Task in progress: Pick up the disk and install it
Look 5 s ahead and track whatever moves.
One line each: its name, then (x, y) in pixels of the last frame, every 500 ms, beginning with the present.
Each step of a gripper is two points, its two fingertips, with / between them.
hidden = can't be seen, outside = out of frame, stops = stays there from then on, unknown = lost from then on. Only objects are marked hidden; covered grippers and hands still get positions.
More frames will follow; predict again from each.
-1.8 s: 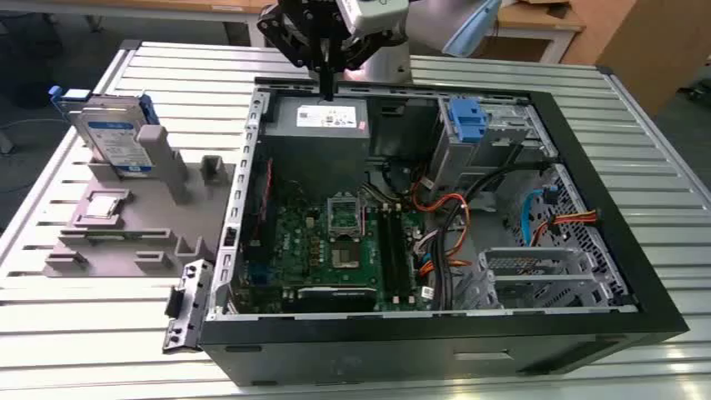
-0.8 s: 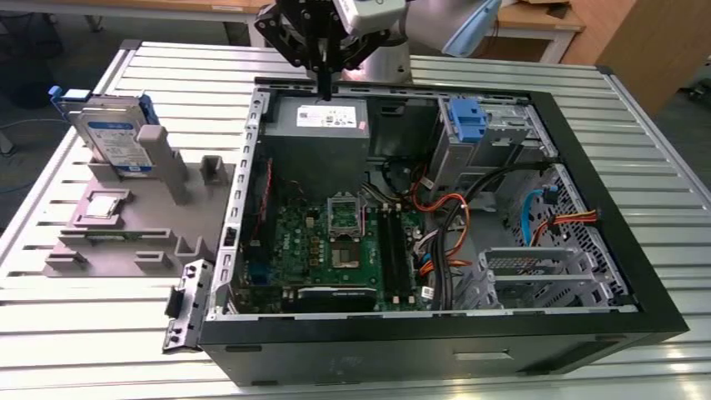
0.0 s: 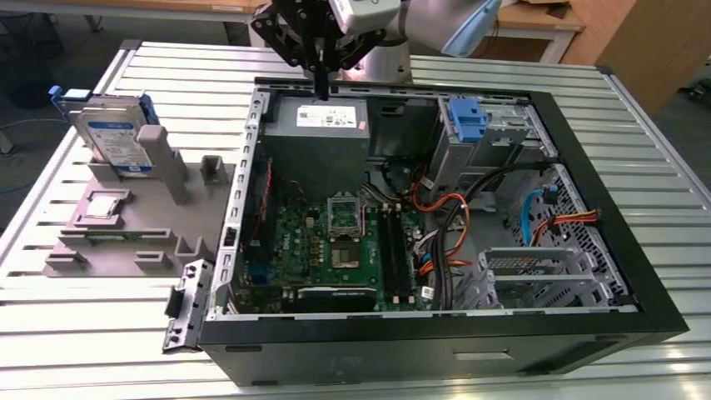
gripper: (324, 98)/(324, 98) (322, 97)/(322, 97) (321, 97)/(321, 97) (318, 97)/(318, 97) (316, 97)/(316, 97) (315, 97)/(315, 97) stops

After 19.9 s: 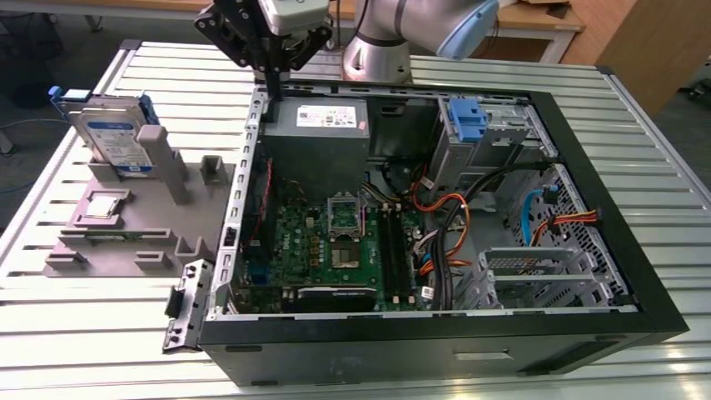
gripper: (279, 99)/(279, 99) (278, 99)/(278, 99) (277, 99)/(277, 99) (276, 99)/(275, 99) (274, 99)/(273, 99) (272, 99)/(272, 99) (272, 99)/(272, 99) (271, 99)/(271, 99) (268, 99)/(268, 99) stops

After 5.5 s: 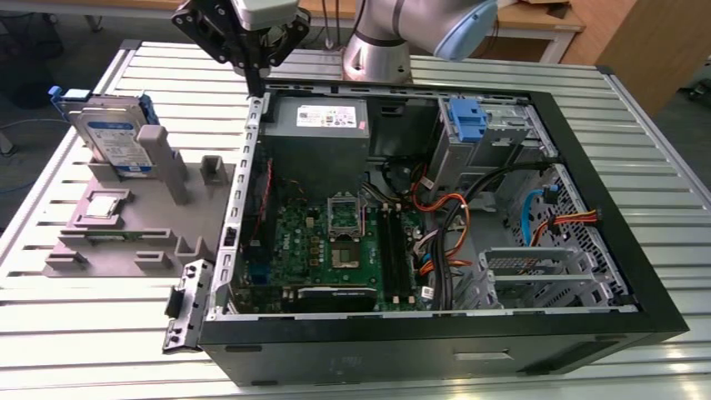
gripper: (261, 96)/(261, 96) (260, 96)/(260, 96) (259, 96)/(258, 96) (258, 96)/(258, 96) (256, 96)/(255, 96) (255, 96)/(255, 96) (253, 96)/(253, 96) (251, 96)/(250, 96) (248, 96)/(247, 96) stops

